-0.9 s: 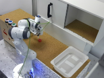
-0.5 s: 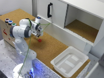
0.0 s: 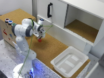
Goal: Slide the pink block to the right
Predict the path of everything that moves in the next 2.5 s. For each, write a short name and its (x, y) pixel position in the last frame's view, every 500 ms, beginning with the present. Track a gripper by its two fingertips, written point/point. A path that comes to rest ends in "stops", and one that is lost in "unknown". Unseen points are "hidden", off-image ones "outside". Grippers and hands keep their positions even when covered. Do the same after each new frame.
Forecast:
small pink-red block: (40, 40) (41, 42) (43, 43) (45, 44) (47, 45) (47, 47)
gripper: (39, 37)/(39, 36) (41, 39)/(41, 39) (44, 40)/(44, 40) (46, 41)/(46, 41) (47, 42)/(47, 42) (49, 43)/(49, 43)

